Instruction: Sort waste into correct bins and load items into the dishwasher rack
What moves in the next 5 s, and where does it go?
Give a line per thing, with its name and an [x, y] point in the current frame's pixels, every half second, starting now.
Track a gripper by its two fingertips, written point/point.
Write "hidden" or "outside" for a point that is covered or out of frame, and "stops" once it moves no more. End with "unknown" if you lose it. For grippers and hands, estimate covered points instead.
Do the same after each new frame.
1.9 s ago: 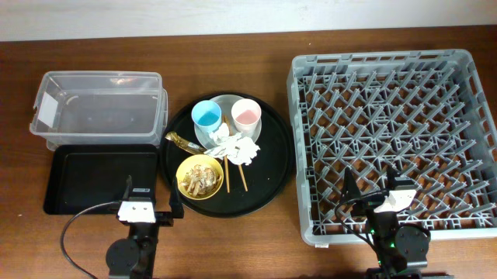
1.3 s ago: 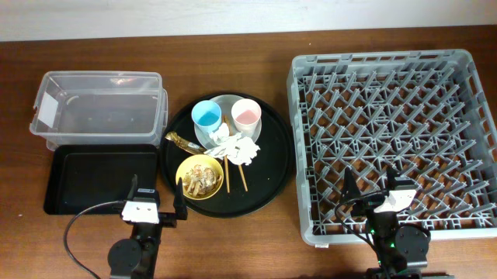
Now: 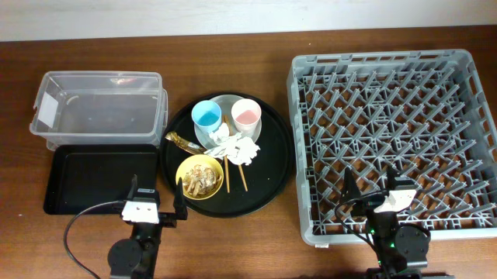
gold foil wrapper: [186, 143] [186, 143] [186, 143] [186, 143] [186, 143] [186, 143] [186, 143] [188, 144] [183, 141] [127, 115] [111, 114]
robot's left gripper: [138, 176]/[180, 179] [126, 175]/[174, 181] [147, 156]/[173, 157] [149, 161]/[181, 154] [168, 144]/[168, 144] [170, 155]/[182, 149] [174, 155]/[184, 149] [181, 151]/[184, 149] [173, 122]/[173, 122] [91, 105]/[91, 105] [82, 113]/[97, 96]

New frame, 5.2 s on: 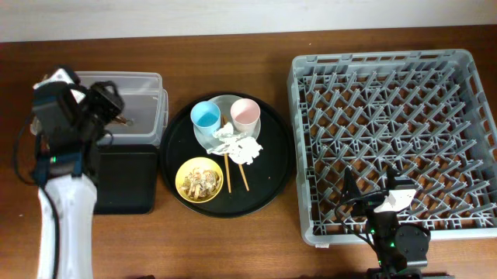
crumpled white napkin: [237, 145] [237, 145] hidden hidden hidden hidden hidden [126, 116] stops
robot's left gripper: [102, 97]/[115, 86] [215, 138]/[254, 145] [221, 137]/[256, 149] [226, 139]/[257, 150] [236, 146]/[248, 150] [238, 120]/[238, 120] [121, 100]/[121, 100] [97, 108]/[136, 94] [204, 198]/[204, 198] [205, 189]/[216, 190] [216, 187]/[221, 189]

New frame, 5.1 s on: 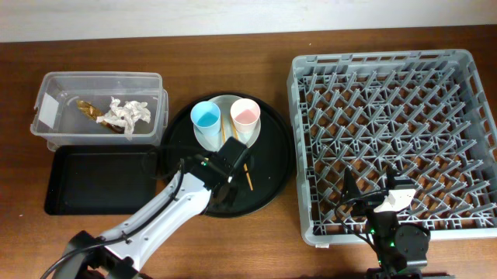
yellow bowl: hidden [196, 181] [190, 143] [135, 150] [102, 154] [92, 155] [93, 155] [134, 155] [191, 167] [194, 177] [195, 177]
robot's left gripper: [214, 192]/[218, 194] [215, 196]/[216, 197] [211, 159]/[211, 159] [140, 140]/[140, 140] [95, 155]/[95, 155] [82, 156]/[82, 156] [82, 156]/[82, 156] [122, 145]/[122, 145] [216, 175]/[216, 175] [201, 179]/[220, 180] [78, 156]/[127, 142]

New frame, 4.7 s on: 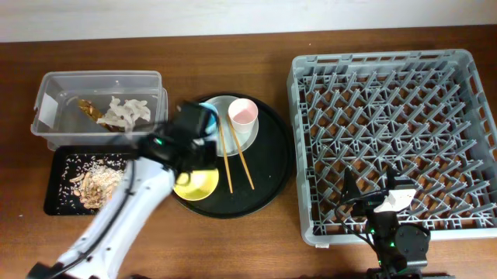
wooden chopstick: [225, 153] [225, 153] [225, 153] [225, 153] [225, 153] [225, 153] [225, 153] [225, 153] [227, 139] hidden hidden
robot's left gripper: [189, 157]/[211, 157] [57, 163]/[107, 146] stops
robot's right gripper: [348, 168]/[386, 167] [348, 168]/[386, 167] [357, 160]/[399, 154] [307, 127]/[320, 130] [238, 181]/[247, 178] [223, 174]/[232, 171] [224, 175]/[234, 172] [229, 180]/[235, 178] [234, 172]/[234, 172] [311, 150]/[311, 150] [318, 158]/[318, 158]

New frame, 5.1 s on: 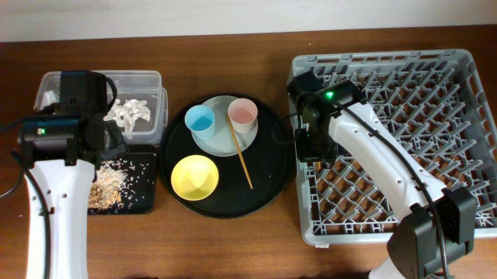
wooden chopstick: [239, 152] [239, 152] [239, 152] [239, 152] [239, 152] [238, 145] [235, 134] hidden hidden [315, 152] [315, 152]
robot's right gripper: [317, 158]/[318, 158] [306, 155]/[317, 154] [280, 166]/[290, 166] [239, 173]/[245, 170] [241, 171]/[248, 169] [245, 175]/[251, 172] [252, 179]/[252, 179] [297, 155]/[298, 155] [321, 163]/[321, 163] [319, 162]/[325, 162] [313, 161]/[315, 161]

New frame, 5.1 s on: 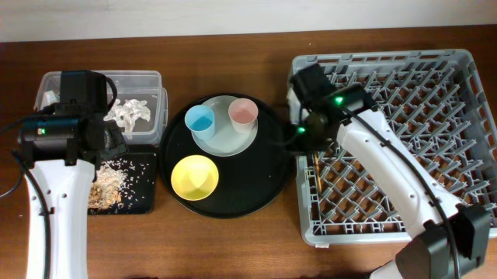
yellow bowl: [195, 177] [195, 177] [195, 177] [195, 177] [195, 178] [196, 179] [261, 119] [325, 58] [356, 76] [359, 83] [364, 99]
robot's right gripper: [283, 151]/[285, 151] [189, 192]/[204, 179] [174, 200]/[182, 193] [178, 194]/[186, 187] [178, 200]/[187, 193] [184, 198]/[185, 198] [212, 155]/[212, 155] [331, 57]/[331, 57] [368, 69]/[368, 69] [372, 75]/[372, 75] [400, 69]/[400, 74]

